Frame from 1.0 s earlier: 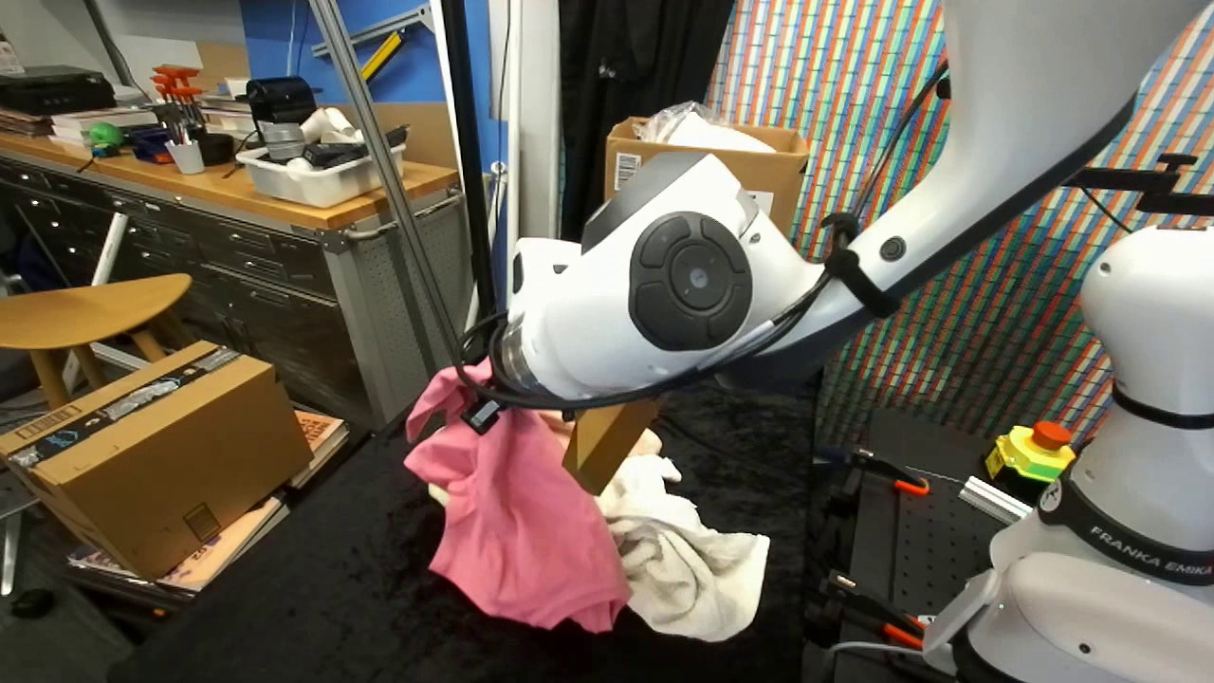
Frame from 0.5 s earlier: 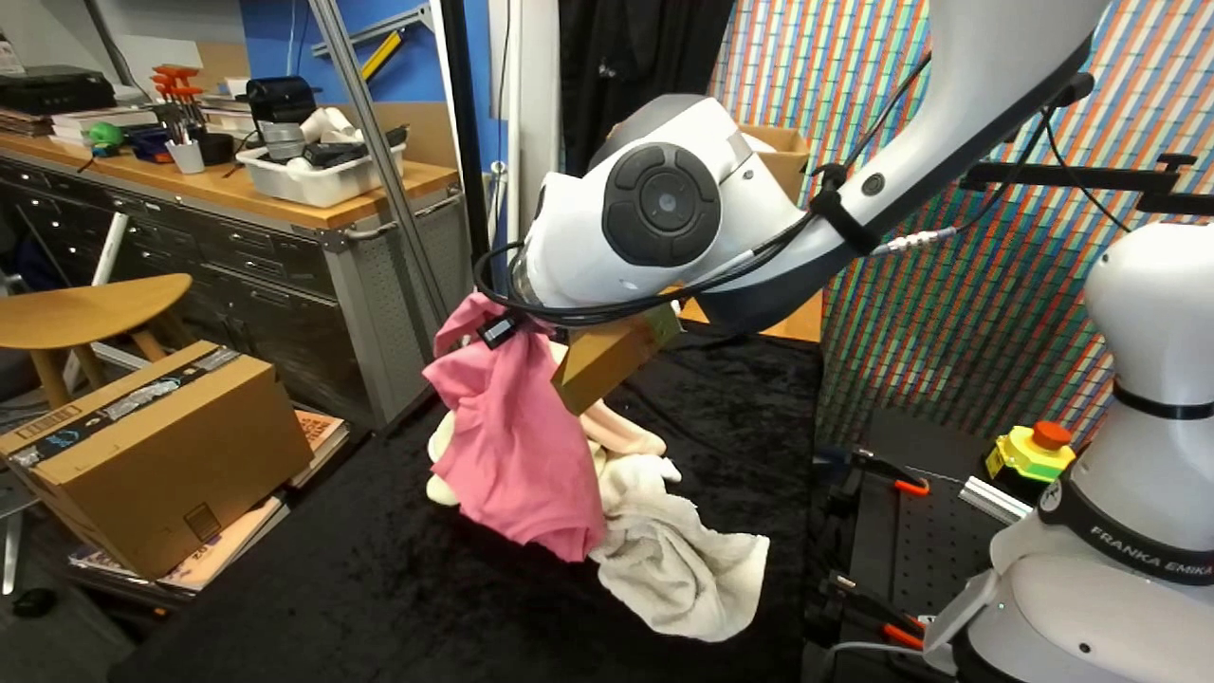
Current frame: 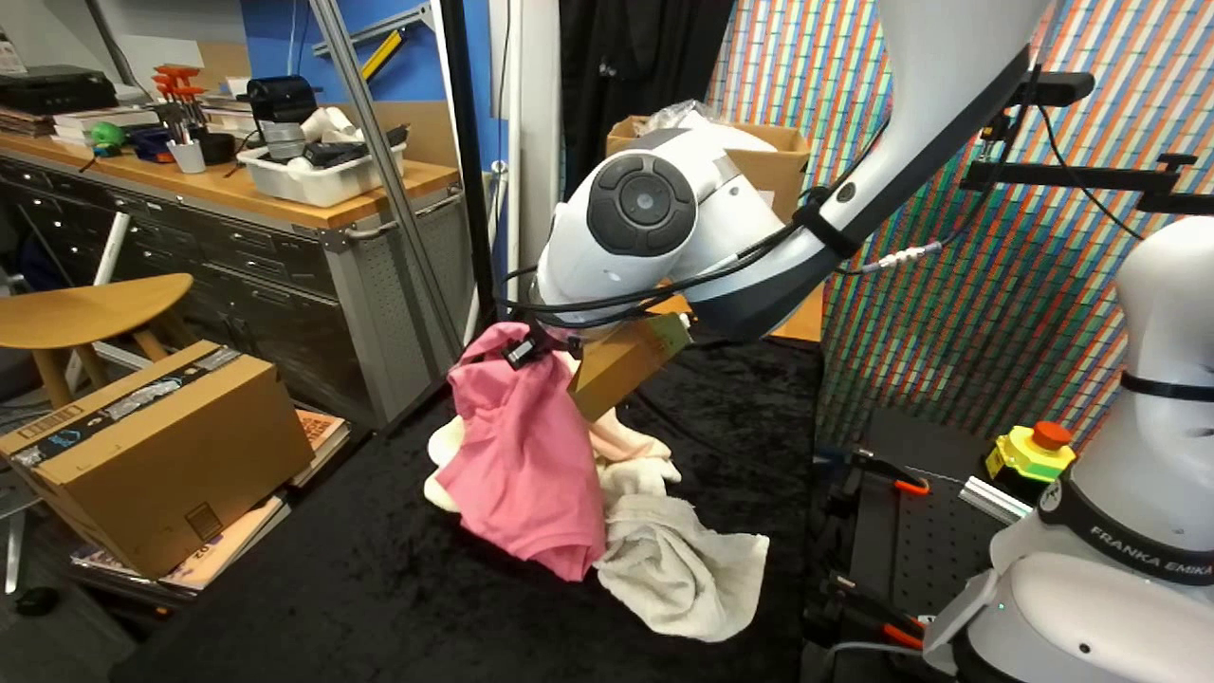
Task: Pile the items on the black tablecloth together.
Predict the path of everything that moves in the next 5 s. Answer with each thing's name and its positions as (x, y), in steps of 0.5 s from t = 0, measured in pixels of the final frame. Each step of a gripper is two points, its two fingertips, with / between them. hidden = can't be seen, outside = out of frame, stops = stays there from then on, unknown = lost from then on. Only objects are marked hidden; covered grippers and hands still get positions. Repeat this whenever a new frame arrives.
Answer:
gripper: (543, 346)/(533, 353) (572, 355)/(536, 385) (585, 319)/(536, 355) (653, 282)/(615, 318) (695, 294)/(672, 335) (695, 370)/(678, 418) (671, 454)/(649, 505) (663, 480)/(637, 530) (659, 490)/(637, 541) (660, 516)/(648, 550) (668, 527)/(666, 533)

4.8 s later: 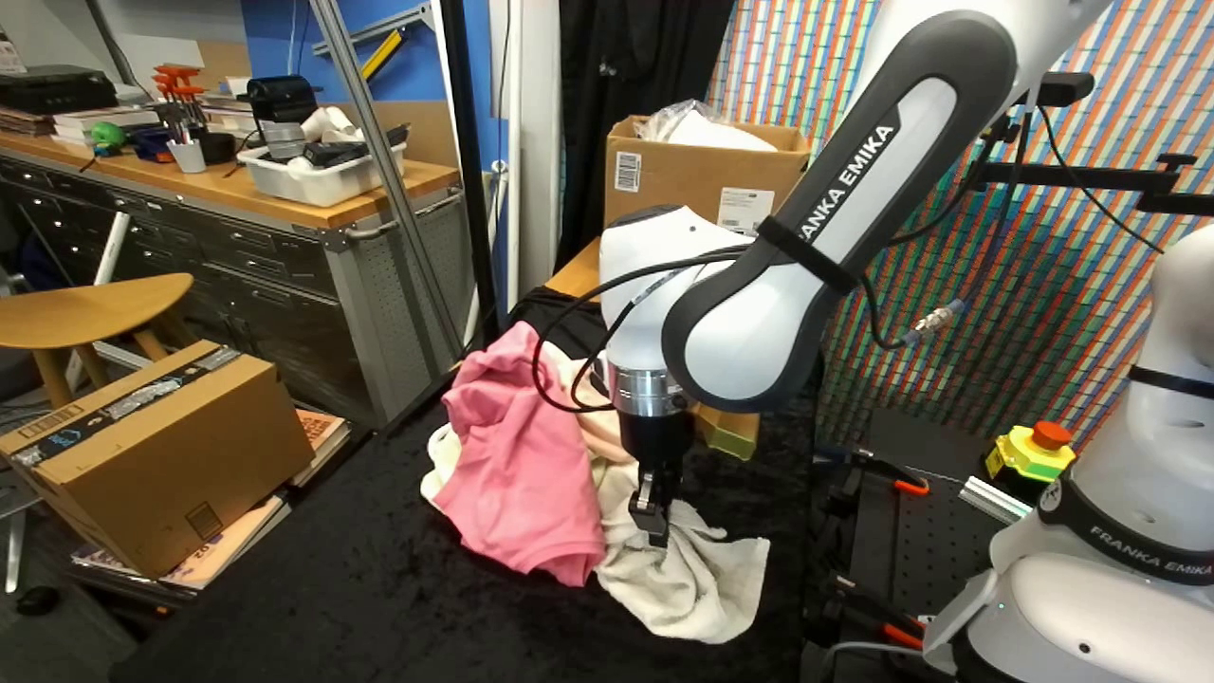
off-white towel: (677, 560) (670, 538) (630, 461) (593, 406) (569, 405) (544, 404) (533, 404) stops
gripper: (664, 527)/(659, 543) (672, 500)/(670, 506) (645, 415)/(642, 419) (575, 320)/(570, 322) (534, 305)/(529, 308) (544, 361)/(539, 364) (553, 365)/(534, 378) (565, 304)/(522, 327) (675, 235)/(636, 255) (812, 173)/(788, 186) (850, 178)/(836, 192)

